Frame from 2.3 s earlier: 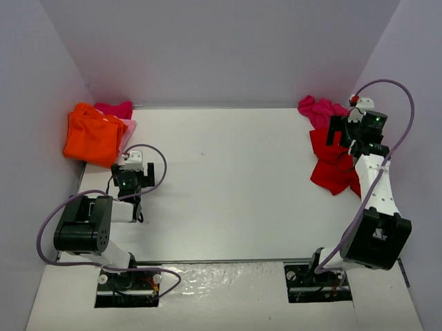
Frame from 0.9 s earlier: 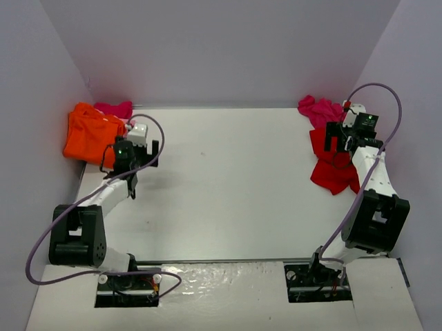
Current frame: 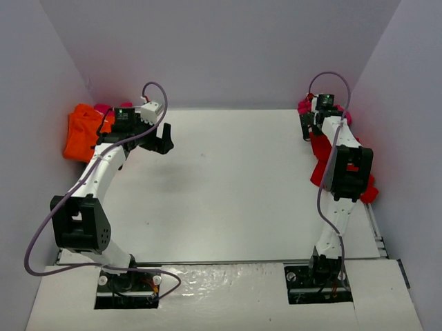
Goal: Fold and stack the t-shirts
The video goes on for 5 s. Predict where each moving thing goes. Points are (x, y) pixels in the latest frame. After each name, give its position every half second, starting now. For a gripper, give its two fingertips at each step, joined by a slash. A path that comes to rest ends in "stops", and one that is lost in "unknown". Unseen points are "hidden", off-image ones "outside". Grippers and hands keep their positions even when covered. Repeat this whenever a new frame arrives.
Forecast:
red t-shirt: (341, 165) (345, 170) (347, 171) (339, 155) (280, 185) (249, 207) (245, 217) (245, 217) (243, 213) (235, 195) (232, 178)
robot's left gripper: (156, 140)/(174, 147) (157, 153)/(174, 160) (161, 153)/(178, 162) (161, 153)/(178, 162) (163, 152)/(180, 162) (172, 153)/(188, 164) (190, 161)/(202, 177) (168, 146)/(185, 158) (156, 144)/(174, 154) (156, 142)/(175, 153) (163, 145)/(181, 155)
robot's right gripper: (312, 138)/(333, 131) (323, 151)/(343, 144) (351, 157)/(351, 157) (341, 115)/(341, 115) (285, 128)/(285, 128) (274, 160)/(290, 144) (281, 184)/(291, 166) (271, 211)/(275, 195) (261, 227)/(262, 213) (248, 183)/(253, 171) (251, 169)/(258, 154)

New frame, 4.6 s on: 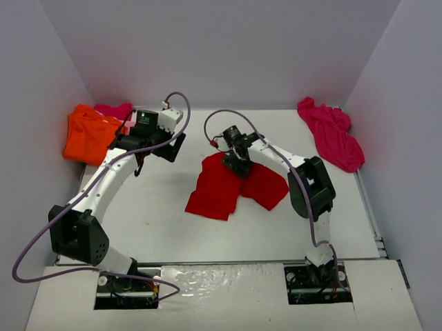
red t-shirt: (232, 185) (232, 175) (236, 168) (238, 168) (242, 167) (254, 166) (269, 161) (287, 165) (292, 169) stops
robot's left gripper: (158, 143)/(177, 153) (164, 146)/(181, 156) (165, 151)/(182, 161) (161, 150)/(178, 160) (163, 151)/(180, 160) (172, 149)/(188, 160) (185, 152)/(200, 164) (213, 152)/(224, 165) (248, 178)/(257, 192) (257, 185)/(264, 198) (266, 194)/(266, 194)
robot's right gripper: (247, 172)/(254, 160) (248, 172)/(255, 159) (231, 201)/(233, 188) (232, 205)/(232, 205) (236, 175)/(236, 175) (254, 126)/(254, 126) (289, 107)/(289, 107) (286, 119)/(286, 119) (284, 119)/(284, 119) (283, 124)/(283, 124) (282, 126)/(282, 126)

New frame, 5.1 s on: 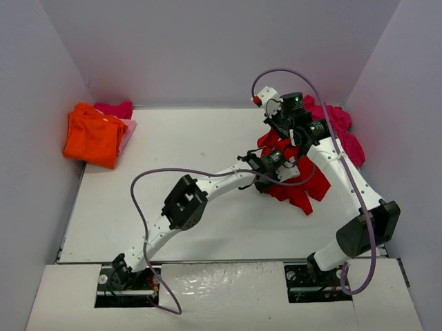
red t-shirt: (293, 170) (270, 169) (242, 167) (213, 166) (170, 154) (139, 147) (125, 146) (181, 169) (193, 176) stops
robot's left gripper: (262, 189)/(262, 189) (201, 159)/(201, 159) (183, 123)/(183, 123) (158, 105)/(158, 105) (118, 94)/(118, 94) (38, 59)/(38, 59) (161, 75)/(161, 75) (238, 107)/(256, 124) (198, 108)/(216, 119) (167, 130)/(176, 134) (158, 137)/(164, 139)
robot's right gripper: (282, 127)/(282, 127) (284, 124)/(284, 124) (292, 109)/(292, 109) (286, 121)/(286, 121) (272, 136)/(272, 135) (253, 181)/(256, 162) (256, 179)/(260, 161) (269, 173)/(275, 153) (266, 166)/(272, 148) (244, 166)/(247, 150) (221, 173)/(222, 160)

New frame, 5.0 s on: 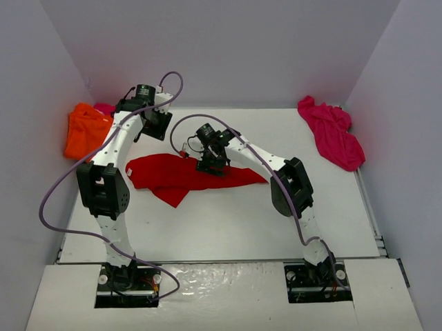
red t-shirt: (193, 176) (193, 175) (192, 172) (201, 170) (227, 170) (239, 172) (243, 173) (246, 171) (247, 170) (247, 170) (231, 147)
robot's left gripper: (157, 138)/(164, 140) (163, 148)/(163, 148) (177, 164)/(177, 164) (180, 177)/(180, 177) (178, 166)/(178, 166) (187, 172)/(187, 172) (213, 199)/(214, 200) (219, 210)/(219, 212) (222, 221)/(222, 224) (226, 217)/(226, 217) (158, 117)/(158, 117)
robot's right gripper: (220, 174)/(221, 160) (221, 170)/(221, 170) (222, 157)/(222, 157) (225, 153)/(225, 153) (240, 122)/(240, 122) (249, 131)/(249, 131) (251, 131)/(251, 131) (262, 125)/(262, 125) (263, 125)/(263, 125) (262, 128)/(262, 128) (272, 120)/(272, 120)

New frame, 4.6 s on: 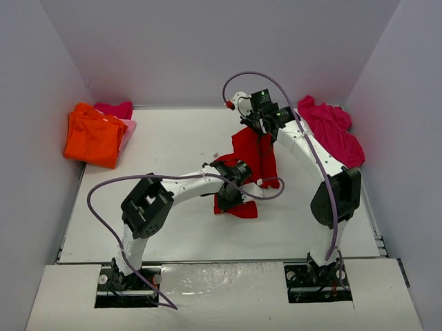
red t-shirt: (247, 170) (225, 139) (213, 140) (207, 161) (207, 167) (207, 167) (204, 156) (199, 140) (193, 129) (186, 136) (198, 148)
robot's left gripper: (223, 210)/(223, 210) (153, 110)/(153, 110) (151, 103)/(151, 103) (148, 112)/(148, 112) (149, 115)/(149, 115) (150, 122)/(150, 122) (150, 122)/(150, 122) (144, 118)/(144, 118) (105, 92)/(105, 92) (86, 64)/(86, 64) (125, 91)/(125, 91)
robot's right gripper: (262, 128)/(262, 128) (272, 116)/(272, 116) (272, 119)/(272, 119) (258, 156)/(267, 136) (248, 156)/(253, 144) (243, 146)/(244, 142) (241, 150)/(241, 150) (247, 138)/(247, 138) (280, 86)/(280, 86) (283, 91)/(283, 91) (258, 104)/(258, 104)

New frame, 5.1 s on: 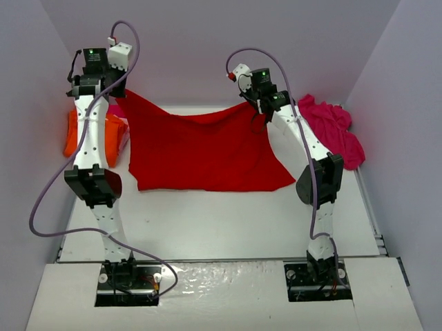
red t-shirt: (200, 150) (180, 103) (211, 164) (206, 172) (206, 172) (206, 172) (206, 172) (206, 172) (206, 173) (206, 174) (210, 178)
robot's left gripper: (123, 91)/(123, 91) (82, 64)/(82, 64) (125, 145)/(129, 148) (137, 151)/(141, 155) (153, 148)/(155, 149) (172, 152)/(175, 153) (183, 161)/(185, 162) (184, 164)/(185, 165) stops
robot's right gripper: (260, 100)/(260, 100) (283, 80)/(283, 80) (280, 159)/(290, 138) (279, 167)/(283, 154) (264, 165)/(265, 163) (269, 173)/(270, 171) (271, 183)/(273, 179) (272, 183)/(275, 176) (273, 177)/(273, 177) (275, 169)/(275, 169) (285, 201)/(285, 201)

